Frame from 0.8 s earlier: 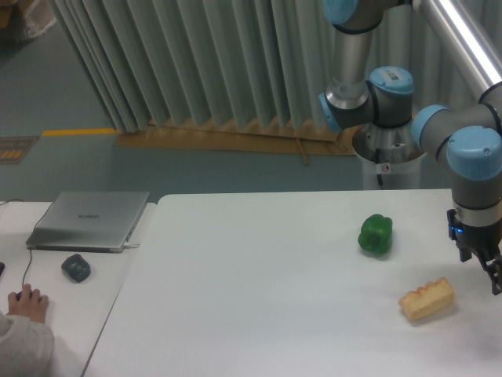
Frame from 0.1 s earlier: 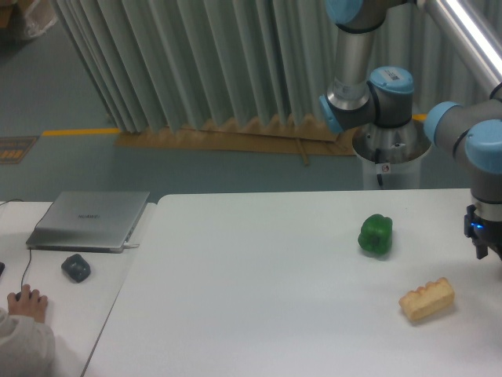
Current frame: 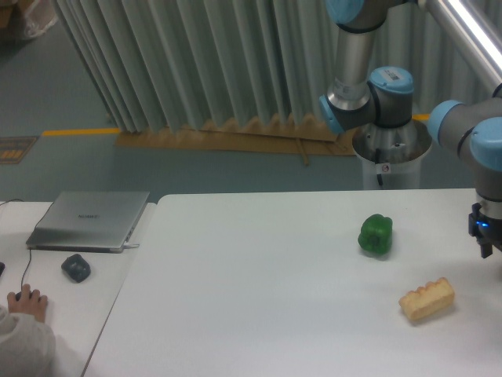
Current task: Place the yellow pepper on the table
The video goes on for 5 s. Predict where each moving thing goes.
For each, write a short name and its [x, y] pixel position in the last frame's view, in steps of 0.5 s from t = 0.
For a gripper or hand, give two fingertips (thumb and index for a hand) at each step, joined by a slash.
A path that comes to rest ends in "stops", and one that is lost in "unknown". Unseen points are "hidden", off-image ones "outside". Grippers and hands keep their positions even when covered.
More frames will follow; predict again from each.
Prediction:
gripper: outside/[491, 254] outside outside outside outside outside outside outside outside outside outside

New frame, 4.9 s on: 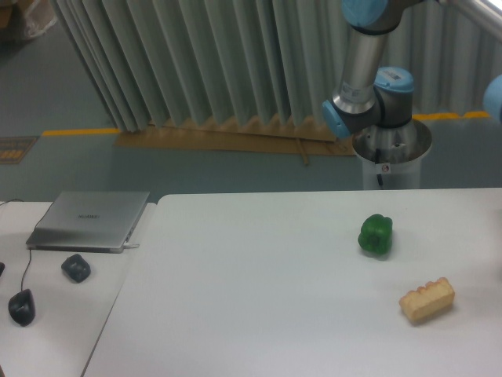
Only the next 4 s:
yellow pepper: hidden hidden [499, 284] [500, 294] [500, 299] hidden hidden [500, 332] [500, 332]
human hand: outside outside [53, 340]/[61, 330] [54, 341]/[60, 331] [17, 320]/[22, 298] [7, 314]/[14, 290] stops
gripper: outside outside/[496, 259] outside outside outside outside outside outside outside/[500, 266]

